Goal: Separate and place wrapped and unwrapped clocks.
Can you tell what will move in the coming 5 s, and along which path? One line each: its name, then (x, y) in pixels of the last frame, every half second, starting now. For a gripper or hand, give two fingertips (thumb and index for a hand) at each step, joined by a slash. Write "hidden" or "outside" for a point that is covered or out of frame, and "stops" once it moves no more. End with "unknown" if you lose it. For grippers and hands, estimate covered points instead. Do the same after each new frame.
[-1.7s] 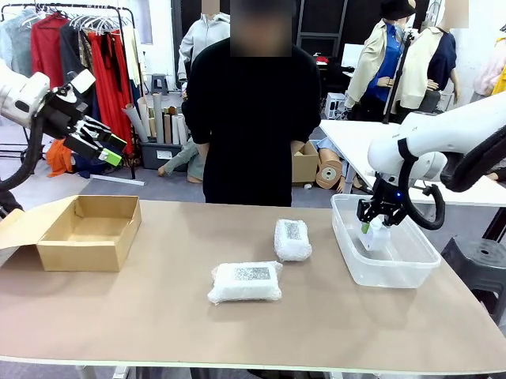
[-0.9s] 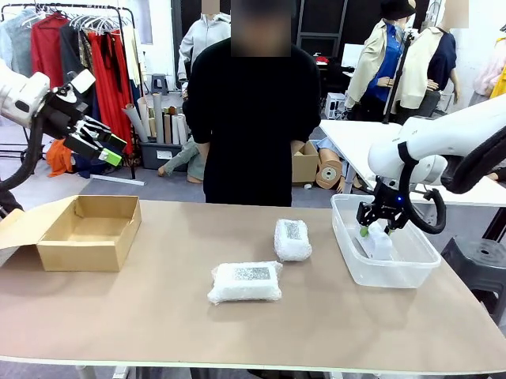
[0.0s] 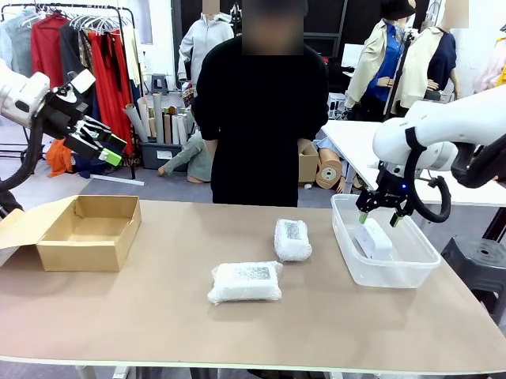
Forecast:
hand on the right: outside outside outside outside outside outside outside outside outside (305, 205)/(307, 210) (307, 194)/(310, 199)
robot's right gripper: (392, 223)/(363, 219) (392, 226)/(364, 222) (392, 225)/(363, 221) (387, 216)/(359, 214) (374, 189)/(357, 198) (356, 159)/(358, 174) (364, 143)/(374, 157) (356, 127)/(367, 143) (353, 126)/(361, 139) stops

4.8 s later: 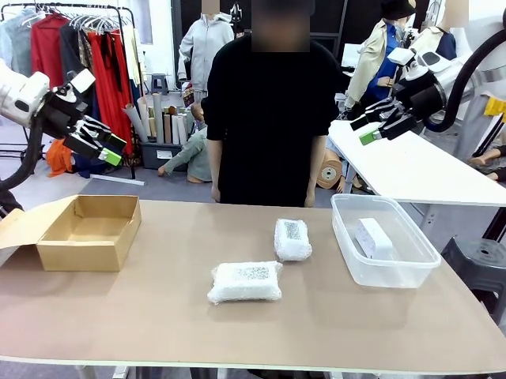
hand on the left: (219, 201)/(217, 207) (221, 201)/(220, 207) (224, 201)/(222, 207) (231, 203)/(229, 208) (232, 203)/(230, 208) (227, 203)/(225, 208) (219, 202)/(216, 208) stops
hand on the right: (306, 205)/(308, 210) (309, 178)/(312, 184) (312, 151)/(315, 157) (297, 170)/(299, 187) (293, 180)/(294, 201) (292, 179)/(293, 201) (290, 176)/(294, 199) stops
robot's left gripper: (118, 161)/(124, 146) (118, 161)/(124, 146) (118, 161)/(124, 146) (118, 161)/(124, 146) (118, 161)/(124, 146) (118, 161)/(124, 146) (118, 161)/(125, 146) (140, 160)/(143, 147) (183, 173)/(173, 161) (208, 191)/(198, 174) (209, 192)/(199, 175)

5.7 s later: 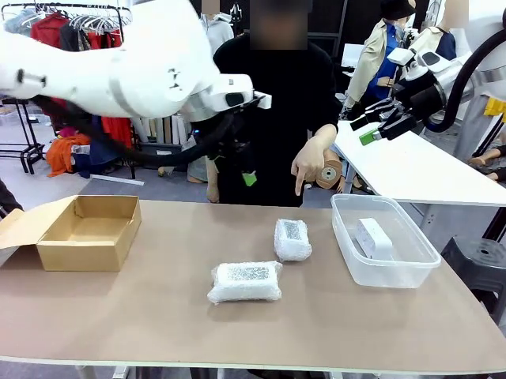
robot's left gripper: (252, 180)/(225, 168) (287, 189)/(255, 177) (305, 197)/(272, 189) (306, 210)/(274, 205) (309, 212)/(277, 207) (309, 212)/(277, 207) (312, 217)/(280, 215) (313, 221)/(282, 222) (312, 225)/(282, 226) (308, 229)/(279, 230) (307, 234)/(278, 235)

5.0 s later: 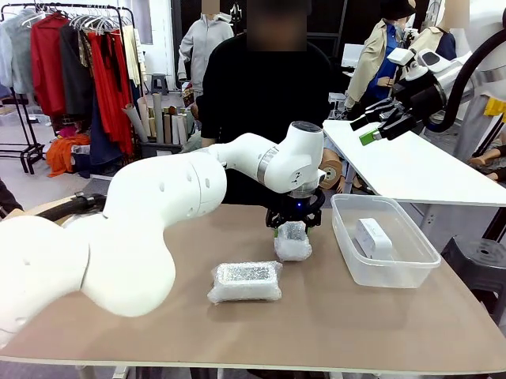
bubble-wrapped clock: (293, 240) (293, 240) (293, 241) (292, 239) (290, 229) (289, 207) (283, 178) (282, 155) (278, 136) (279, 140) (279, 140)
robot's left gripper: (307, 234)/(278, 235) (307, 238)/(278, 238) (306, 240)/(279, 240) (304, 241)/(279, 240) (302, 230)/(277, 229) (302, 205)/(275, 204) (295, 177)/(266, 176) (297, 155)/(266, 152) (293, 137)/(261, 134) stops

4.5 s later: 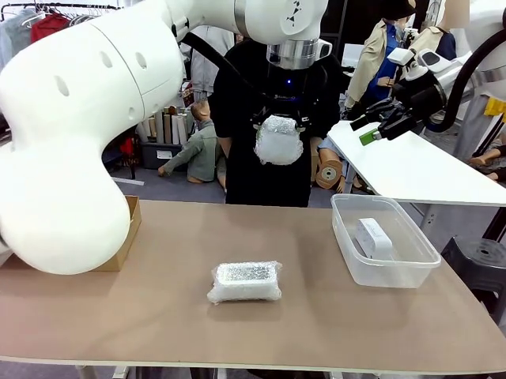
bubble-wrapped clock: (279, 140) (279, 140) (277, 140) (266, 142) (253, 123) (226, 121) (203, 141) (170, 161) (154, 178) (145, 181) (136, 183)
robot's left gripper: (294, 140)/(262, 137) (294, 140)/(262, 137) (294, 140)/(262, 137) (283, 146)/(251, 139) (270, 127)/(238, 118) (243, 127)/(213, 117) (223, 149)/(194, 136) (188, 169)/(156, 159) (173, 178)/(138, 177) (148, 182)/(113, 182) (148, 182)/(113, 182)

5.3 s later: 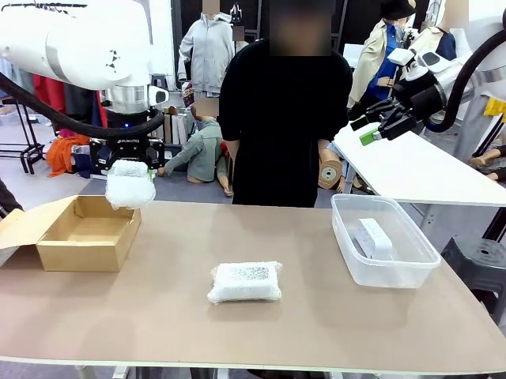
bubble-wrapped clock: (130, 184) (111, 188) (94, 193) (80, 198) (81, 203) (83, 213) (79, 223) (76, 226) stops
robot's left gripper: (148, 182)/(112, 182) (126, 186)/(93, 188) (98, 197)/(67, 195) (95, 198)/(65, 195) (96, 202)/(67, 199) (100, 212)/(72, 209) (95, 226)/(67, 221) (91, 228)/(63, 223) (94, 225)/(61, 219) (94, 219)/(61, 212) (97, 208)/(62, 205)

